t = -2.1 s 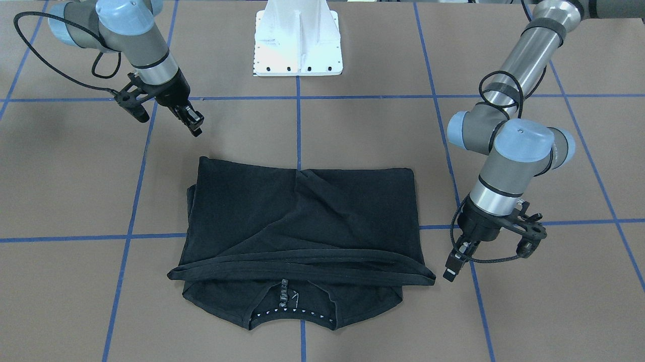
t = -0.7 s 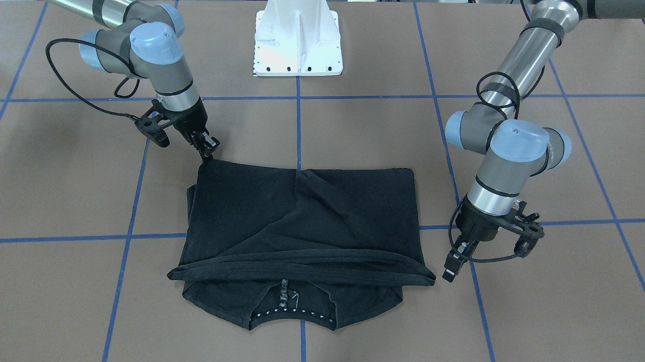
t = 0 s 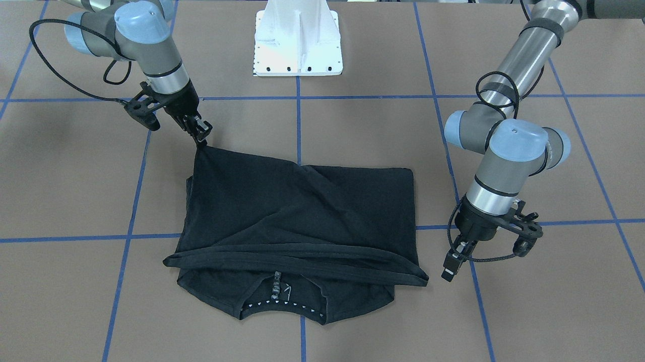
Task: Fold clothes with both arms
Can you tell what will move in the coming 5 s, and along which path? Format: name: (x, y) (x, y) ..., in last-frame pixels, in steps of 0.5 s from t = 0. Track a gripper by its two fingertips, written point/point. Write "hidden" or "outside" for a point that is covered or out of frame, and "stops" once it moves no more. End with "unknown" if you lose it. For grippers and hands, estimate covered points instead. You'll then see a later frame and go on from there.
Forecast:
black T-shirt: (297, 235) (278, 197) (268, 173) (259, 152) (258, 149) (258, 149) (258, 149) (258, 149) (258, 149) (258, 149) (269, 167)
robot's left gripper: (451, 272)/(445, 279) (444, 269)/(439, 276) (433, 245)/(427, 250) (416, 205)/(410, 209) (395, 161)/(388, 165) (384, 154)/(377, 158) (382, 147)/(374, 153) (376, 141)/(369, 147) (373, 144)/(369, 147) (371, 145)/(371, 145) (378, 162)/(378, 162)
robot's right gripper: (204, 149)/(204, 149) (210, 102)/(210, 102) (219, 62)/(218, 62) (228, 46)/(222, 44) (233, 73)/(210, 64) (225, 123)/(202, 111) (223, 142)/(201, 128) (223, 146)/(201, 132) stops

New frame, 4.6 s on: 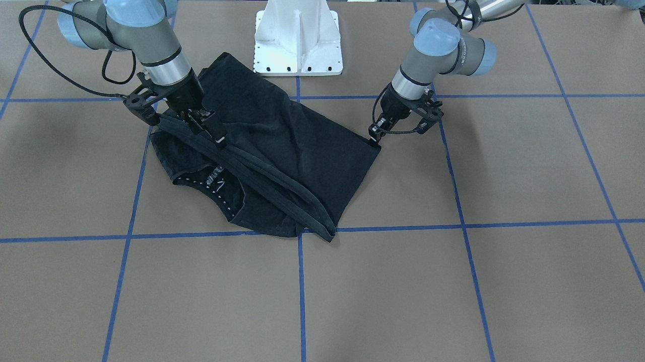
black T-shirt: (258, 149) (271, 170) (284, 191) (295, 210) (297, 216) stops
robot's left gripper: (371, 146)/(371, 146) (380, 167)/(380, 167) (392, 223)/(392, 223) (381, 285)/(381, 285) (380, 303)/(378, 304) (412, 269)/(394, 272) (437, 230)/(416, 232) (453, 207)/(431, 209) (457, 203)/(435, 205) stops
robot's right gripper: (222, 148)/(200, 134) (222, 147)/(199, 133) (221, 147)/(198, 133) (220, 147)/(198, 134) (221, 148)/(199, 134) (240, 144)/(216, 132) (264, 124)/(234, 122) (264, 118)/(236, 123) (264, 120)/(247, 125) (266, 124)/(251, 129) (264, 126)/(253, 129)

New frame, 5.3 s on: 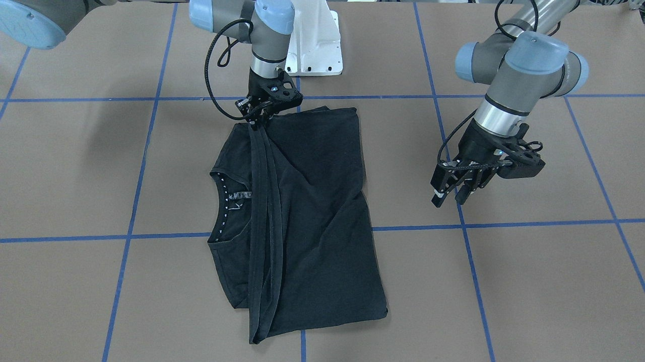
robot's right gripper: (264, 126)/(254, 129) (262, 126)/(255, 128) (254, 129)/(254, 129) (226, 123)/(226, 123) (226, 118)/(225, 118) (241, 114)/(213, 116) (250, 128)/(216, 131) (252, 152)/(218, 155) (243, 167)/(208, 170) (231, 175)/(195, 179) (220, 170)/(183, 175)

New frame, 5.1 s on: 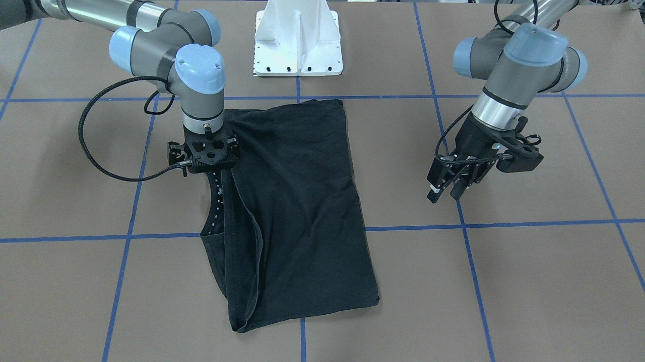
robot's right gripper: (222, 168)/(185, 174) (245, 175)/(207, 178) (251, 203)/(214, 205) (235, 219)/(197, 223) (235, 183)/(197, 181) (249, 154)/(219, 141) (250, 148)/(231, 132) (241, 143)/(224, 127) (238, 140)/(221, 124) stops

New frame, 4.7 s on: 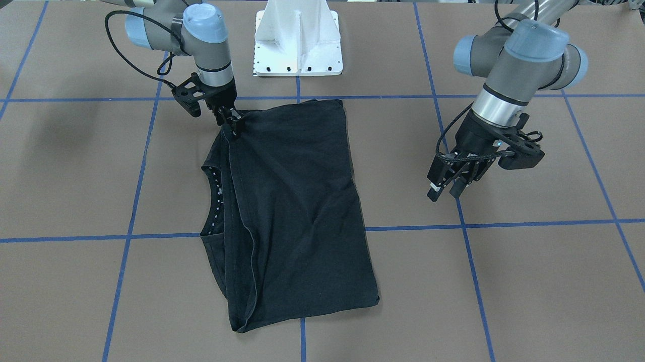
robot's left gripper: (452, 197)/(432, 200) (452, 196)/(432, 199) (452, 196)/(431, 198) (448, 189)/(429, 192) (400, 153)/(388, 157) (370, 121)/(358, 125) (365, 116)/(354, 120) (354, 110)/(343, 113) (349, 102)/(338, 106) stops
robot's right gripper: (236, 139)/(221, 124) (233, 137)/(223, 128) (229, 133)/(227, 132) (227, 127)/(226, 125) (228, 123)/(227, 122) stops

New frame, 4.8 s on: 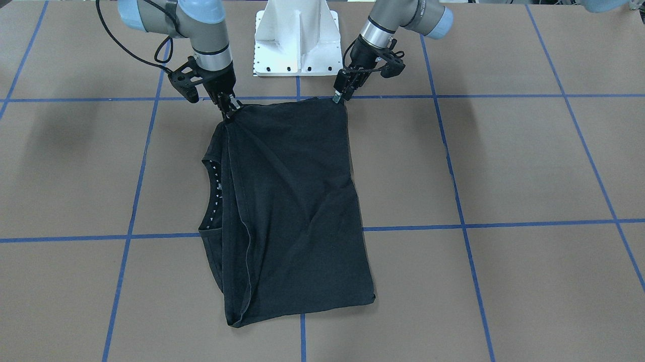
black T-shirt: (287, 209) (287, 208) (287, 207) (287, 205) (286, 184) (285, 159) (287, 168) (289, 182) (291, 195) (294, 206) (296, 216)
robot's left gripper: (344, 100)/(334, 103) (343, 102)/(334, 105) (337, 105)/(337, 105) (338, 95)/(338, 95) (333, 66)/(332, 66) (327, 40)/(327, 40) (335, 66)/(335, 66) (348, 111)/(348, 111) (352, 145)/(351, 145) (358, 189)/(358, 189) (376, 245)/(375, 246)
robot's right gripper: (229, 122)/(228, 121) (229, 122)/(228, 121) (229, 122)/(228, 121) (229, 121)/(228, 120) (225, 105)/(224, 104) (223, 83)/(221, 82) (223, 95)/(222, 94) (227, 138)/(225, 136) (236, 170)/(234, 169) (243, 198)/(242, 196) (242, 240)/(240, 239)

